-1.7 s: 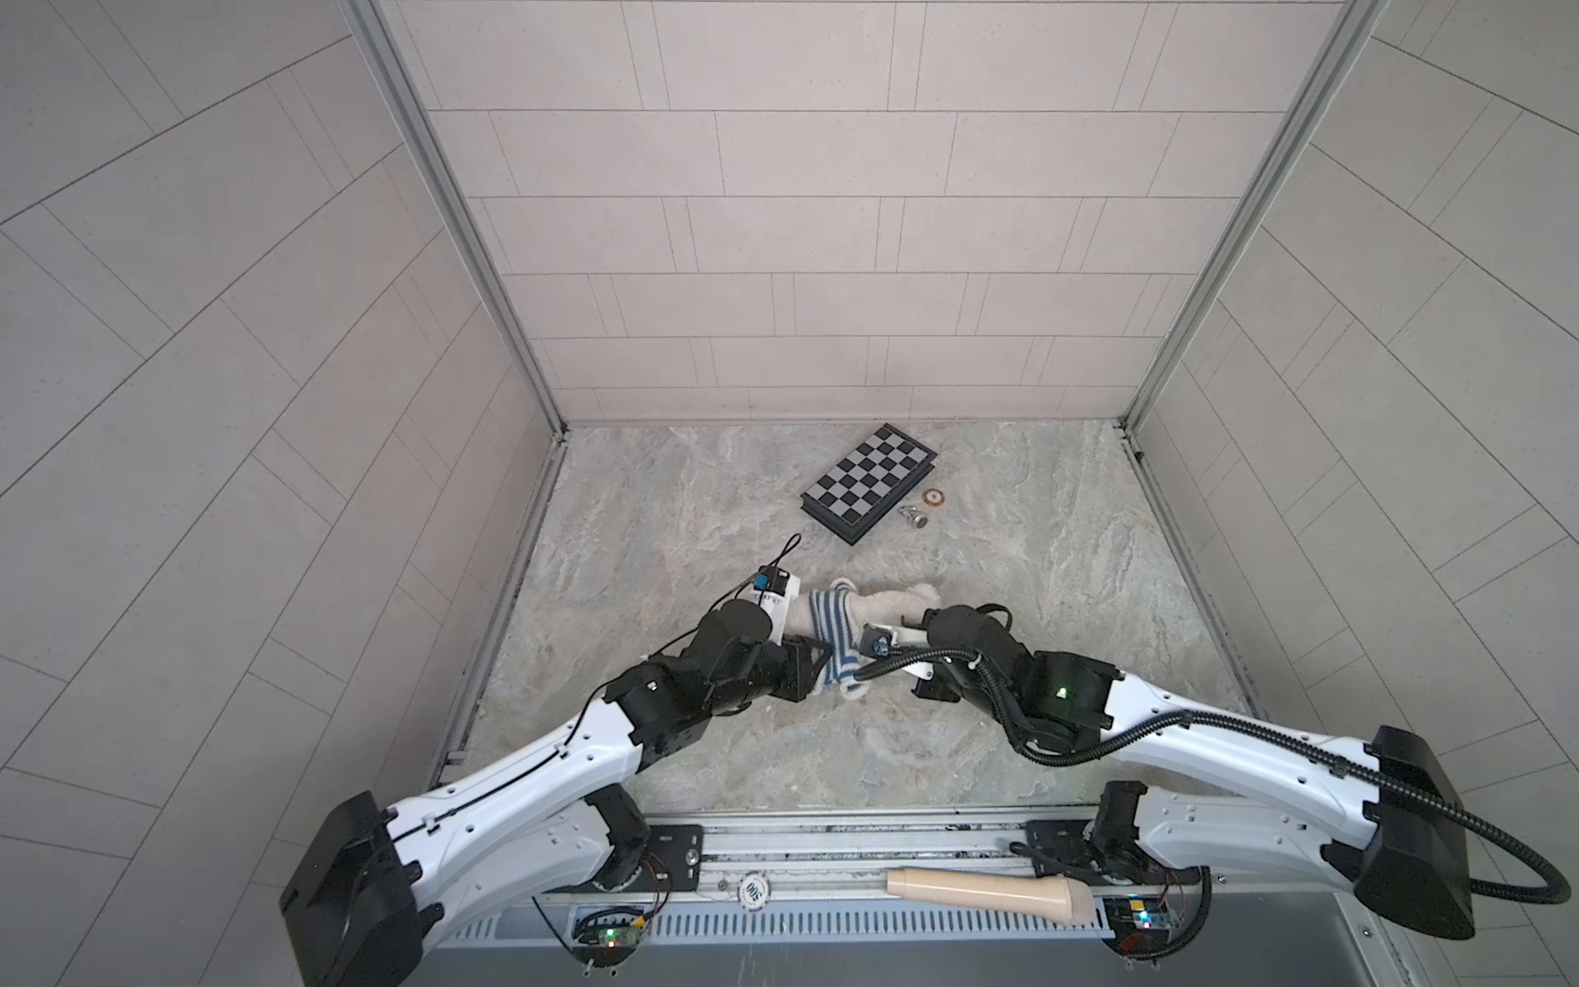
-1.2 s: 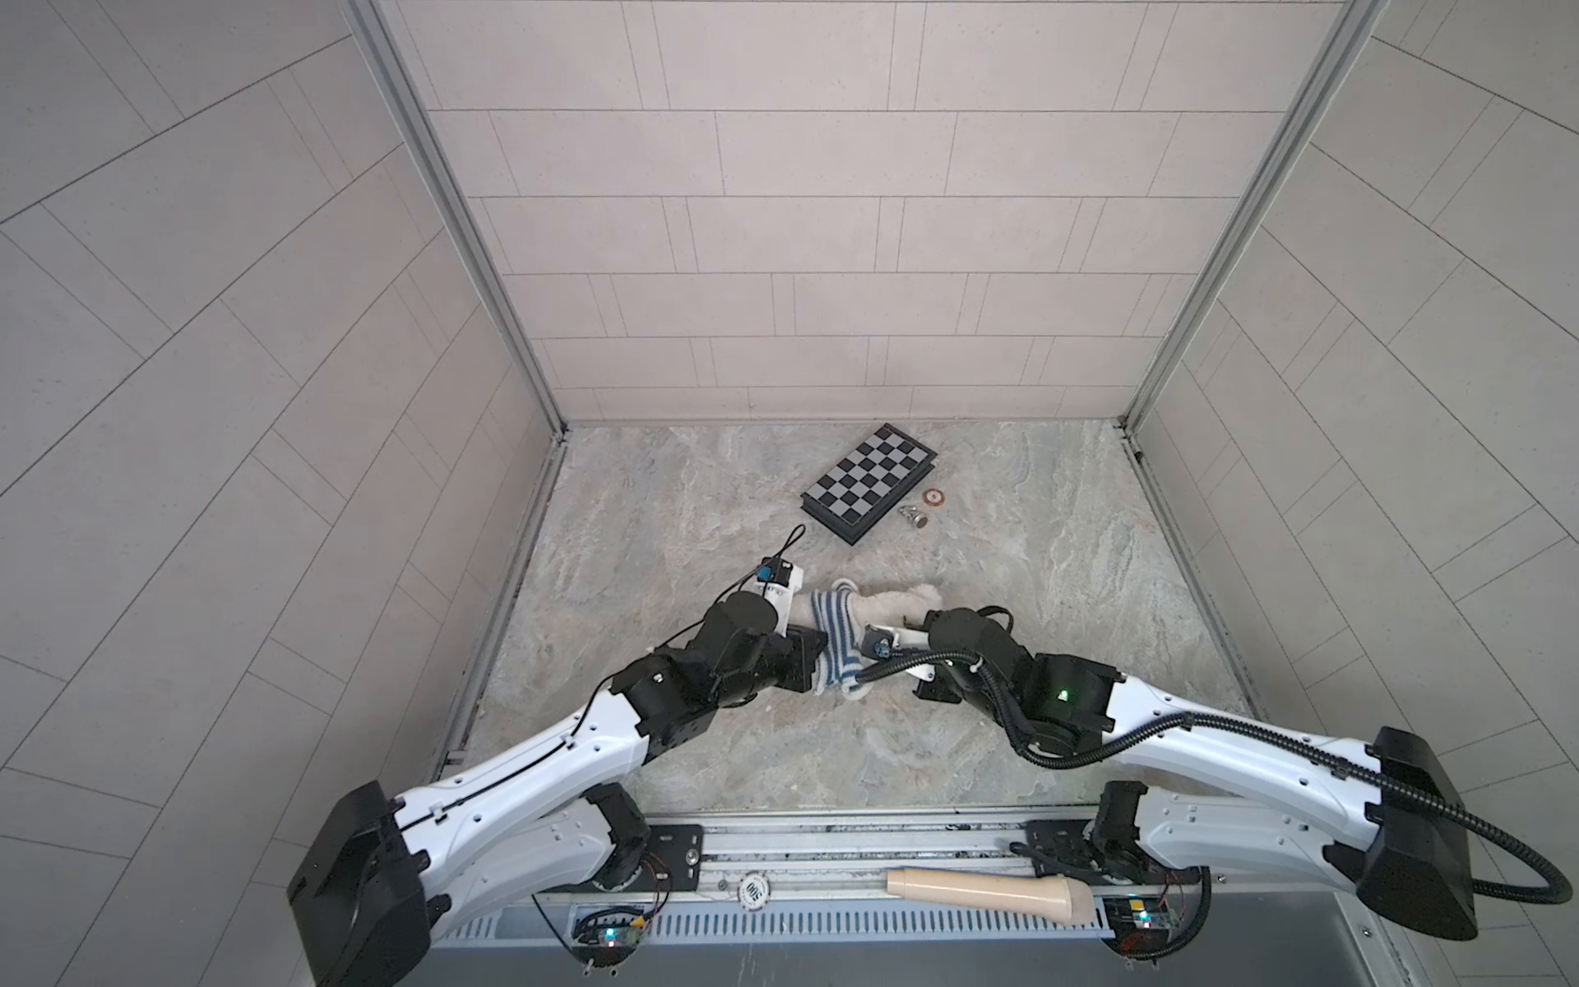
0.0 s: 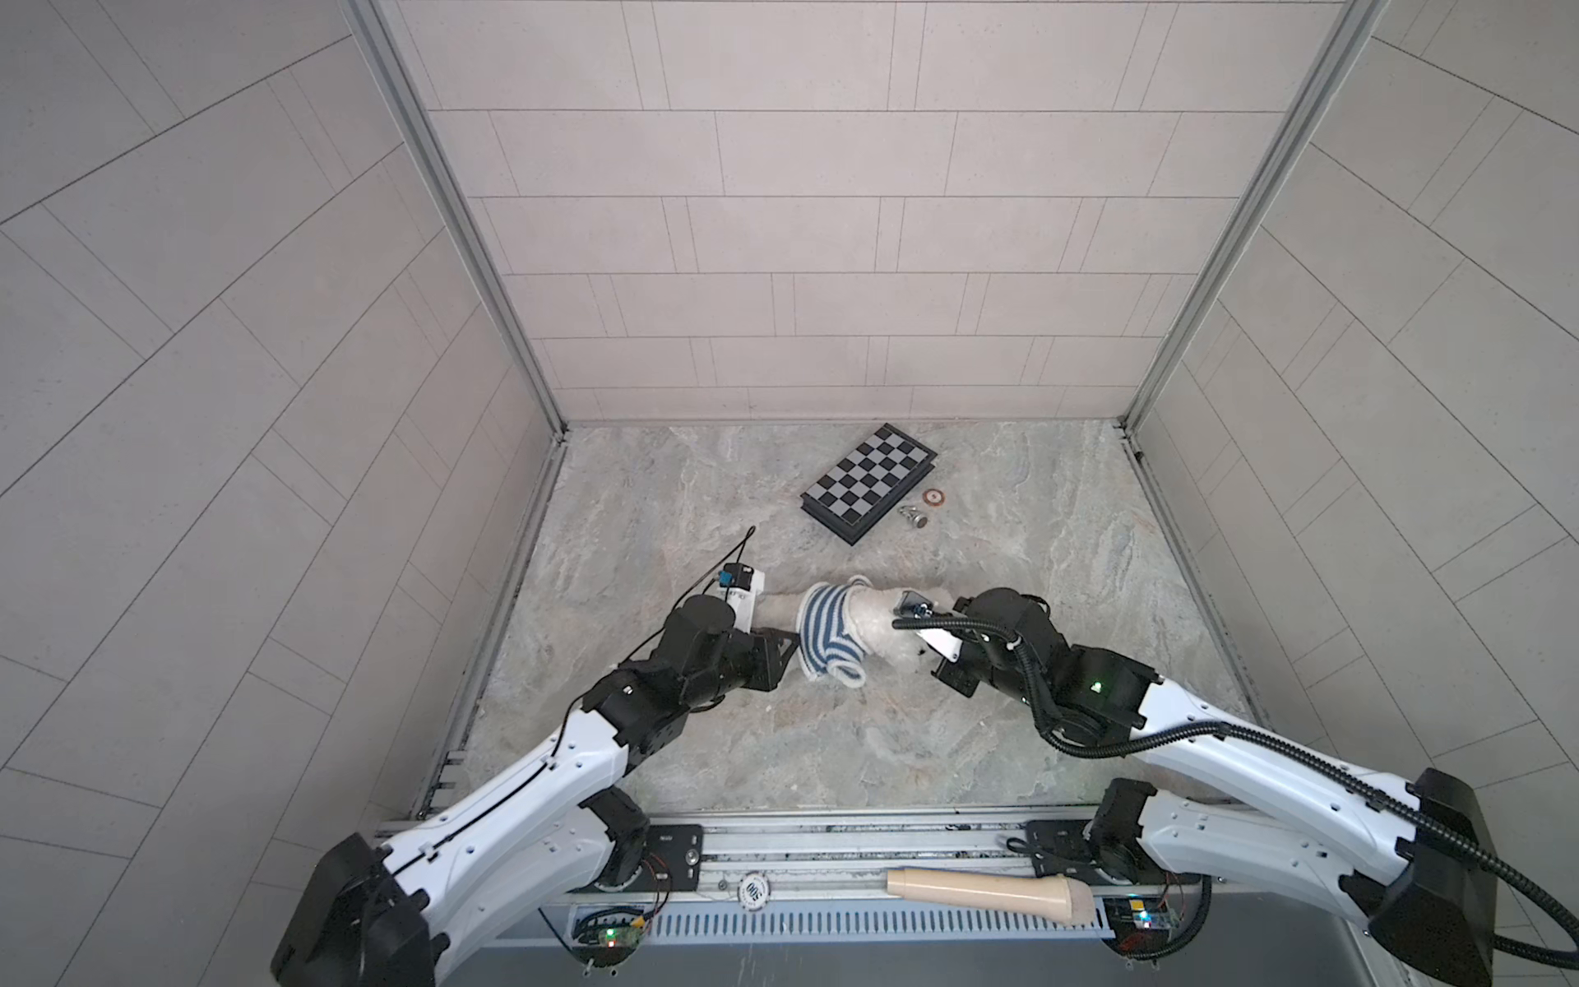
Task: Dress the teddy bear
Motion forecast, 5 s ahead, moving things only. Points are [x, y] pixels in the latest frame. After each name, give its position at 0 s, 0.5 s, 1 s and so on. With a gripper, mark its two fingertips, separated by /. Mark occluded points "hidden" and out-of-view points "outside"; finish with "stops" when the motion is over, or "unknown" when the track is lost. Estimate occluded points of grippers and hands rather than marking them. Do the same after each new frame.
white teddy bear: [854, 627] [852, 616] [851, 609] [852, 607] [853, 608] [850, 610] [848, 612] [842, 613] [836, 614] [835, 605] [838, 588]
blue and white striped sweater: [832, 632] [832, 618] [832, 609] [830, 606] [826, 602] [823, 601] [819, 599] [815, 597] [813, 597] [813, 586] [814, 569]
left gripper: [802, 644]/[799, 637] [813, 652]/[809, 644] [819, 651]/[814, 644] [801, 645]/[797, 638] [786, 630]/[783, 622] [789, 620]/[787, 611] [790, 611]/[787, 601] [783, 608]/[780, 599] [777, 605]/[775, 598] [768, 602]/[754, 594] [757, 598]/[724, 588]
right gripper: [915, 654]/[918, 639] [912, 646]/[916, 631] [911, 641]/[916, 626] [918, 639]/[923, 624] [923, 640]/[927, 626] [917, 642]/[921, 629] [911, 646]/[913, 634] [904, 653]/[906, 641] [898, 659]/[900, 647] [899, 644]/[902, 633] [904, 615]/[909, 607]

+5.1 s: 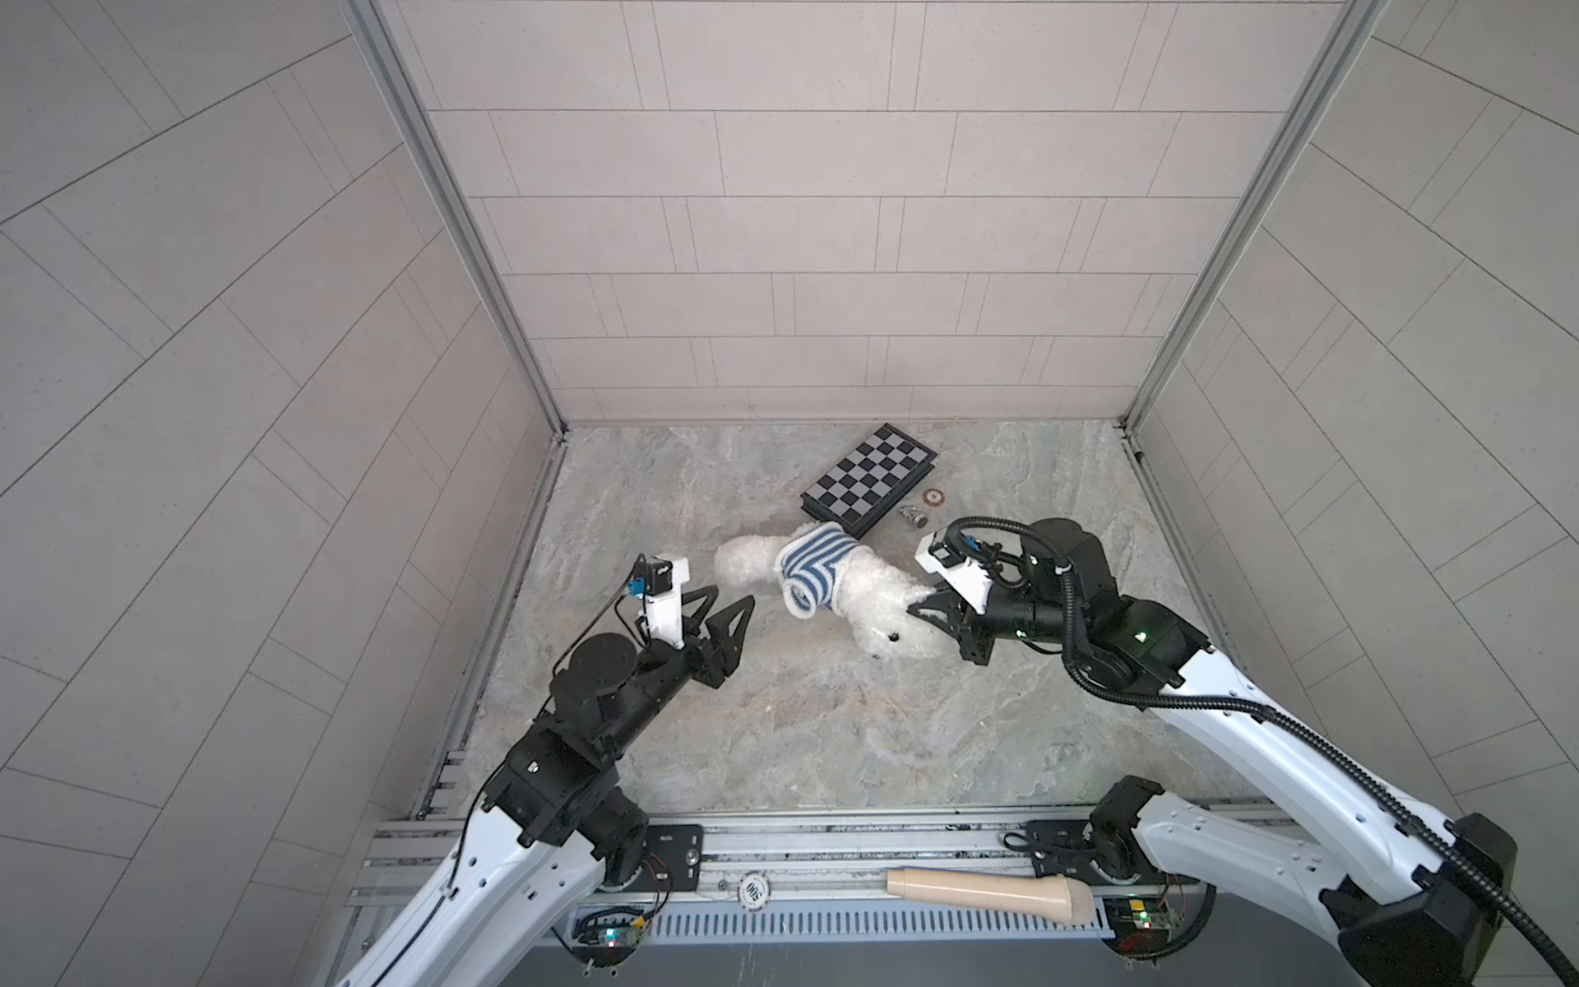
white teddy bear: [839, 585] [836, 572] [834, 563] [834, 560] [829, 562] [817, 548] [827, 512] [828, 497] [822, 491] stops
blue and white striped sweater: [814, 565] [809, 551] [808, 541] [809, 535] [805, 538] [812, 585] [820, 550] [823, 539] [818, 533] stops
left gripper: [755, 597]/[718, 587] [814, 633]/[777, 602] [853, 644]/[817, 603] [868, 627]/[834, 590] [857, 613]/[841, 594] [817, 558]/[812, 548] [811, 524]/[804, 516] [808, 504]/[801, 497] stops
right gripper: [905, 609]/[910, 602] [899, 592]/[904, 584] [895, 582]/[900, 574] [893, 580]/[898, 572] [891, 578]/[896, 570] [938, 597]/[952, 553] [920, 618]/[937, 578] [886, 599]/[900, 572] [861, 584]/[871, 568] [844, 567]/[854, 559] [851, 555]/[859, 548]

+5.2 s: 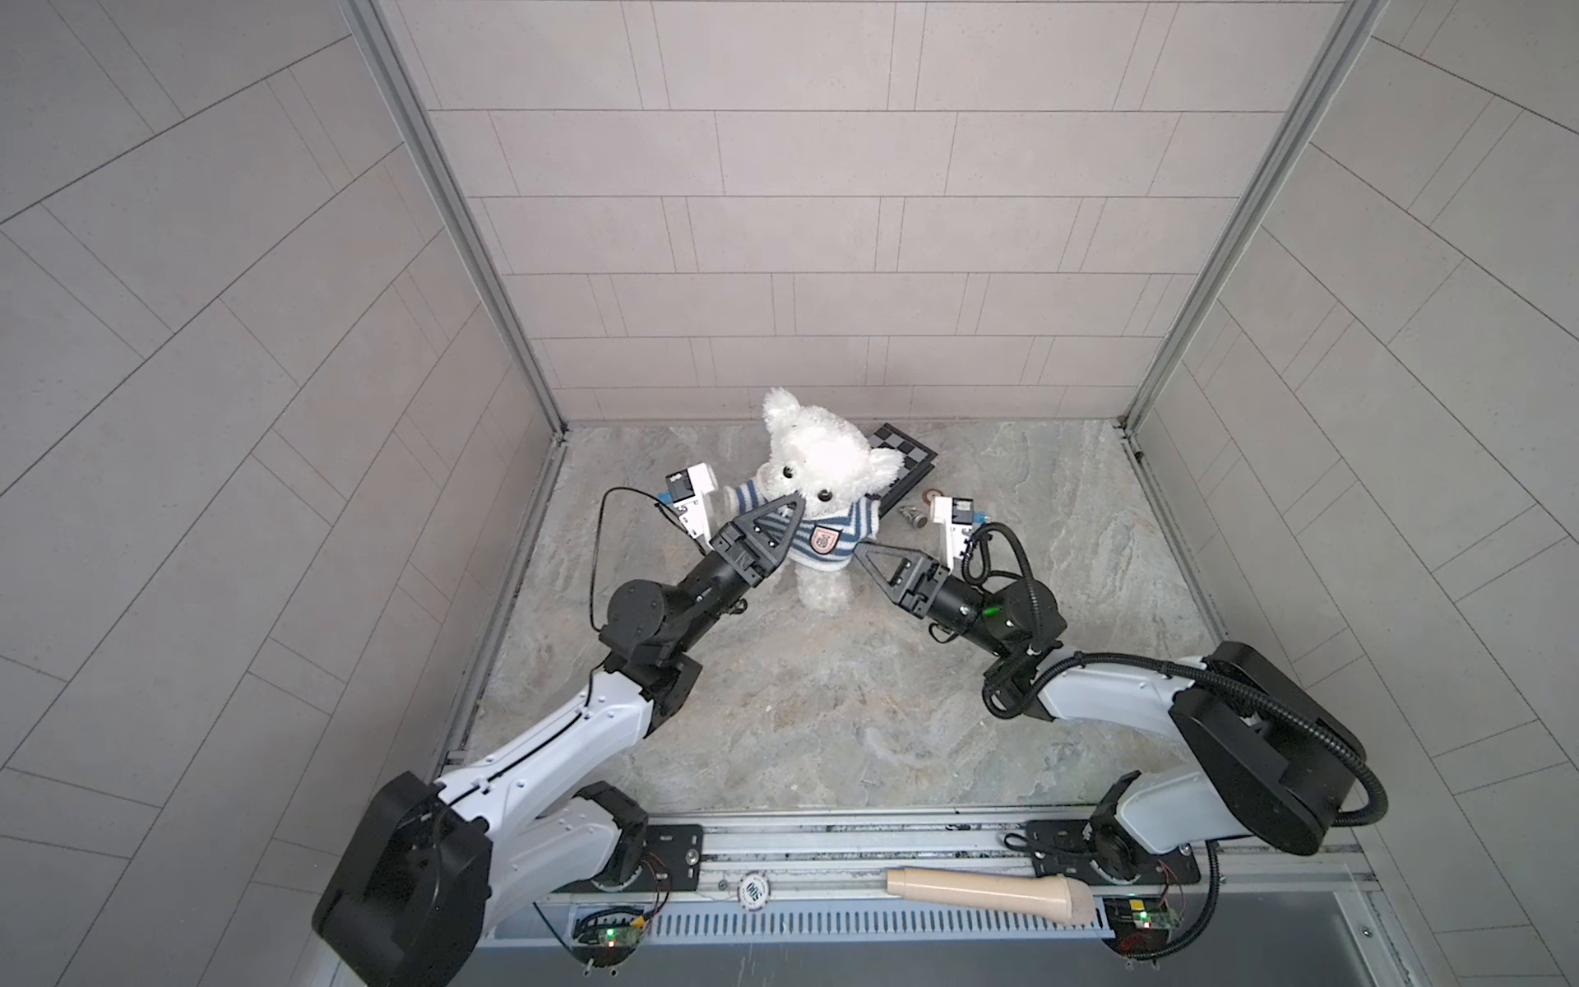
white teddy bear: [819, 489] [819, 489] [824, 492] [826, 493] [825, 494] [815, 500] [799, 513] [801, 519] [802, 522] [798, 519] [788, 513]
blue and white striped sweater: [814, 531] [814, 531] [817, 535] [819, 538] [818, 538] [812, 541] [802, 553] [805, 560] [807, 563] [803, 557] [793, 552]
right gripper: [854, 550]/[861, 543] [855, 552]/[863, 544] [861, 556]/[869, 547] [864, 558]/[874, 547] [861, 560]/[873, 548] [851, 573]/[858, 566] [841, 595]/[846, 587] [845, 603]/[850, 595] [853, 610]/[858, 601] [863, 617]/[873, 595] [848, 634]/[865, 595]

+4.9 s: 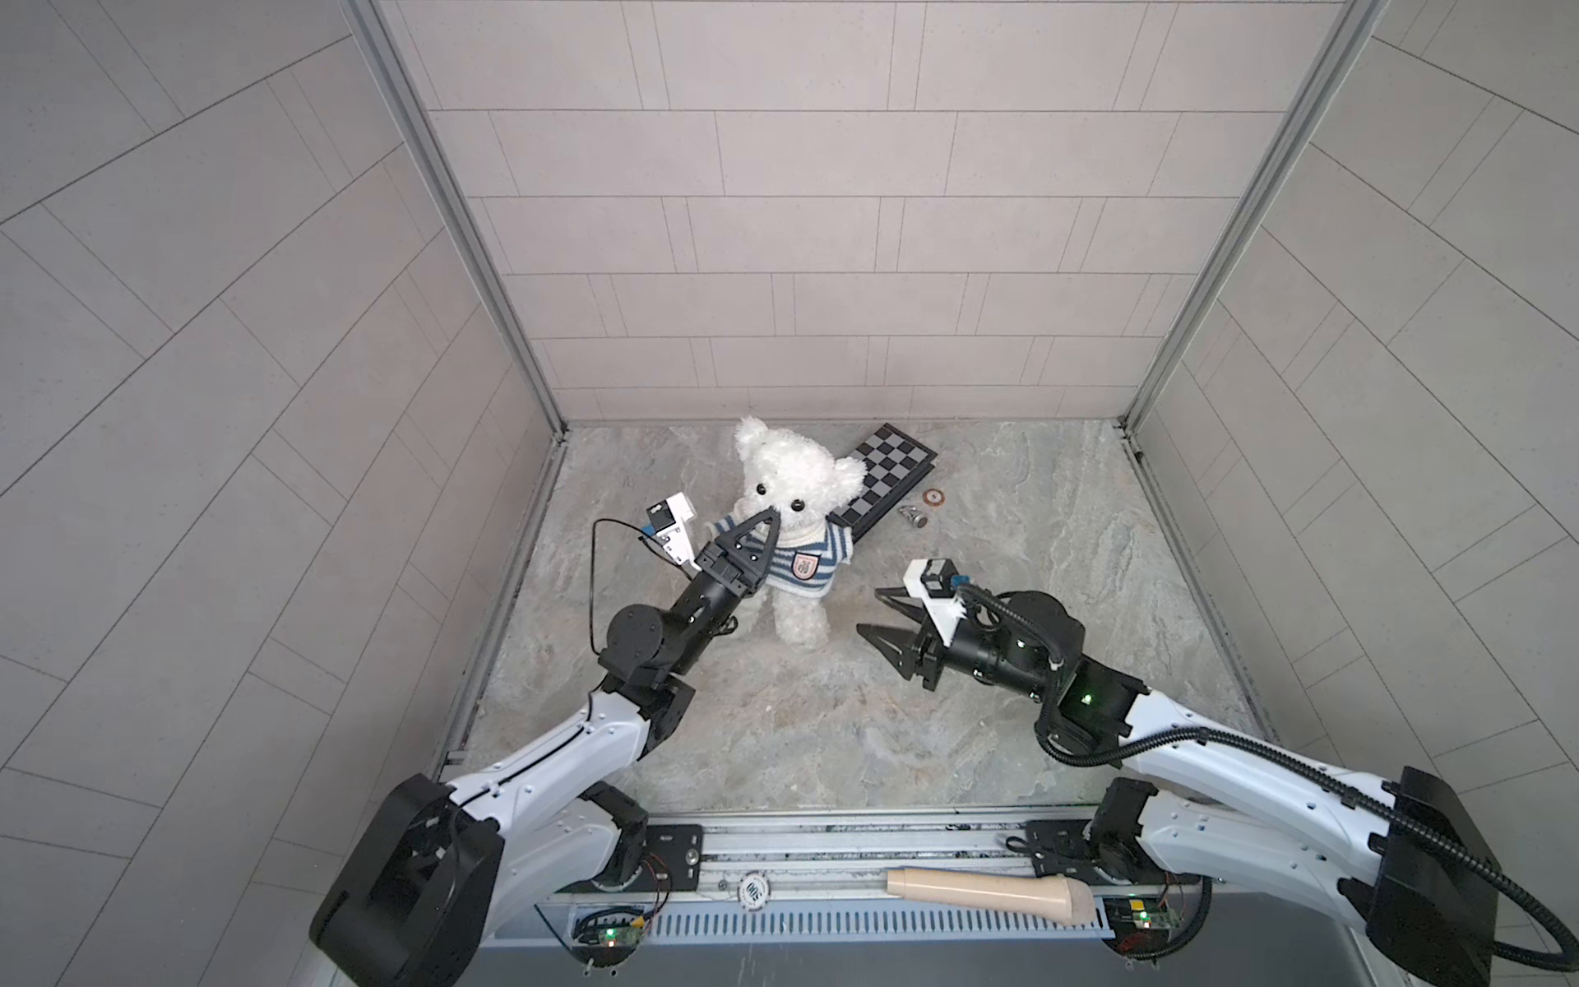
white teddy bear: [789, 516] [787, 520] [782, 533] [774, 543] [772, 542] [773, 537] [776, 534] [780, 531] [792, 502] [803, 477] [812, 469]
blue and white striped sweater: [794, 555] [791, 558] [786, 570] [783, 577] [785, 573] [787, 567] [790, 566] [792, 565] [803, 539] [812, 517] [814, 513]
left gripper: [780, 513]/[770, 508] [780, 515]/[770, 510] [779, 525]/[769, 520] [774, 532]/[764, 528] [772, 530]/[762, 525] [773, 528]/[763, 523] [774, 525]/[764, 520] [775, 523]/[765, 518] [783, 498]/[773, 493] [790, 477]/[781, 473] [794, 471]/[785, 466]
right gripper: [856, 627]/[873, 592] [826, 633]/[837, 596] [806, 623]/[812, 599] [791, 616]/[796, 603] [787, 610]/[793, 595] [791, 607]/[796, 590] [799, 618]/[804, 602] [807, 629]/[812, 614] [833, 611]/[846, 595] [853, 591]/[871, 575] [849, 558]/[859, 548]

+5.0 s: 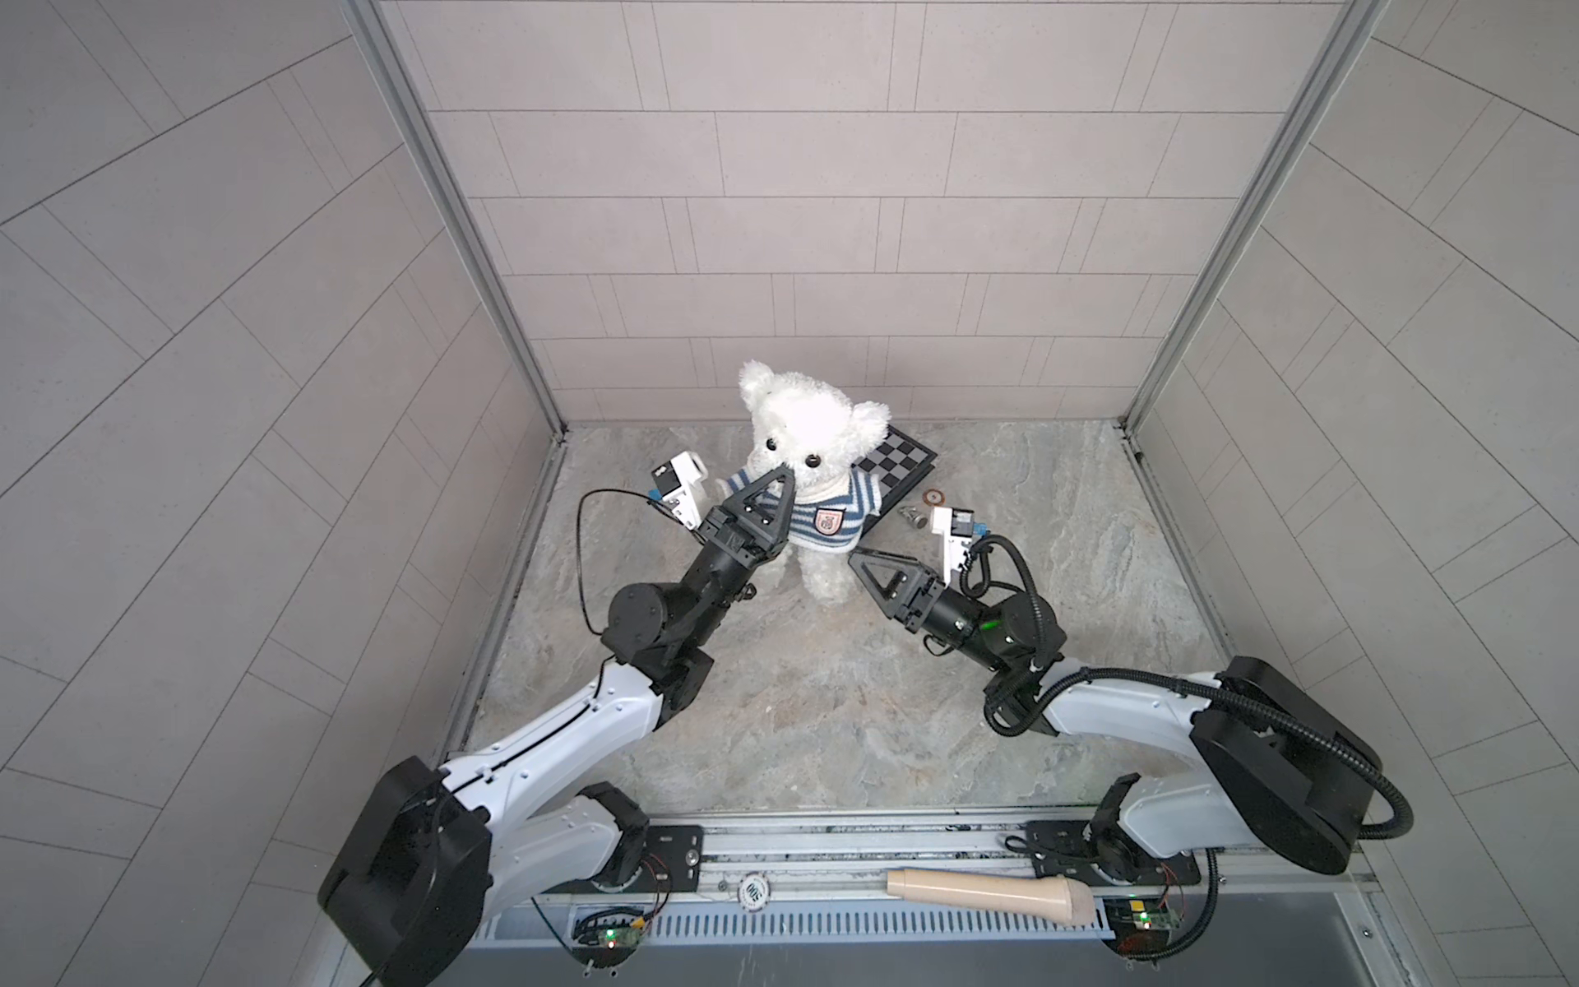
white teddy bear: [812, 469] [814, 469] [816, 471] [821, 473] [824, 481] [822, 493] [822, 518] [822, 544] [821, 562] stops
blue and white striped sweater: [814, 513] [816, 513] [819, 515] [817, 524] [819, 530] [815, 540] [808, 561] [803, 581] [799, 594] stops
left gripper: [794, 471]/[785, 466] [798, 473]/[789, 468] [801, 476]/[792, 471] [810, 480]/[800, 475] [814, 485]/[804, 480] [814, 499]/[804, 494] [822, 539]/[815, 534] [825, 571]/[817, 564] [827, 590]/[820, 582] stops
right gripper: [849, 558]/[859, 548] [845, 549]/[857, 540] [842, 548]/[854, 542] [839, 560]/[848, 555] [849, 571]/[854, 564] [857, 581]/[866, 569] [876, 592]/[899, 565] [862, 580]/[882, 553] [851, 570]/[867, 548] [850, 569]/[863, 557] [860, 577]/[872, 566]

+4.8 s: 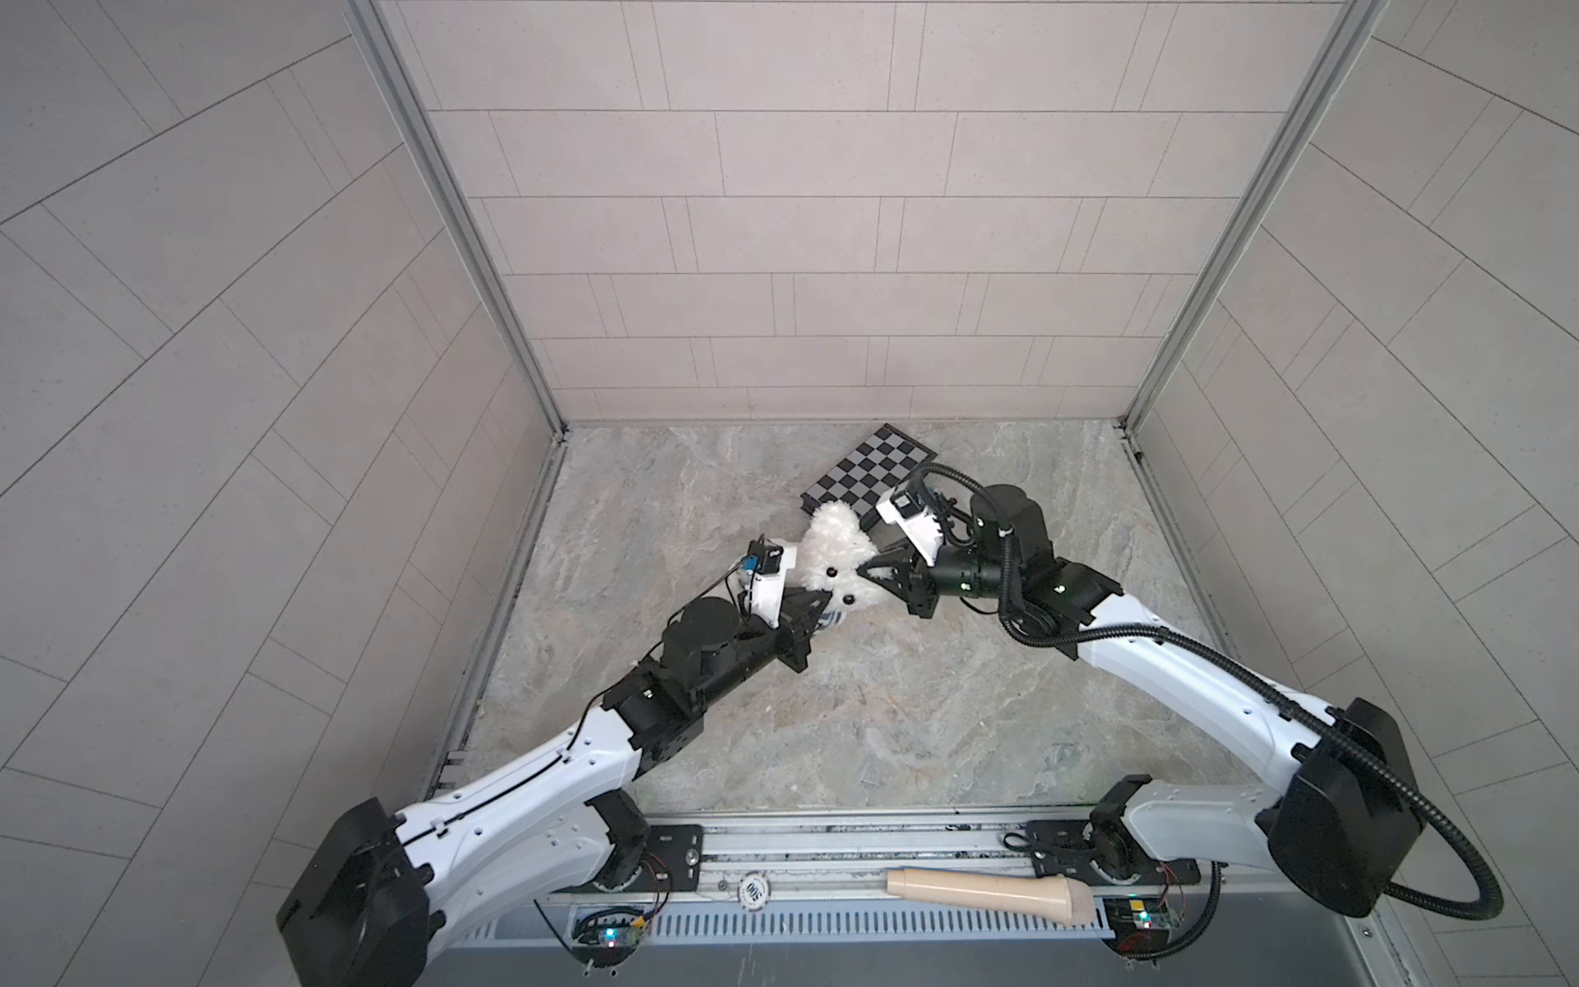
white teddy bear: [822, 568] [822, 580] [822, 592] [822, 600] [822, 601] [822, 602] [806, 612] [800, 622] stops
blue and white striped sweater: [799, 600] [794, 601] [788, 603] [783, 603] [781, 601] [778, 598] [769, 611] stops
left gripper: [832, 595]/[824, 587] [811, 598]/[803, 590] [790, 602]/[782, 593] [777, 604]/[770, 595] [776, 603]/[770, 595] [775, 602]/[770, 595] [773, 614]/[768, 605] [772, 623]/[767, 613] [772, 627]/[767, 617] [770, 627]/[765, 617] [755, 632]/[750, 624]
right gripper: [856, 572]/[866, 563] [867, 585]/[880, 571] [877, 597]/[894, 580] [883, 607]/[901, 582] [882, 614]/[898, 575] [881, 620]/[894, 569] [855, 620]/[869, 564] [837, 627]/[856, 582] [829, 642]/[844, 607] [834, 632]/[844, 612] [846, 622]/[854, 609]

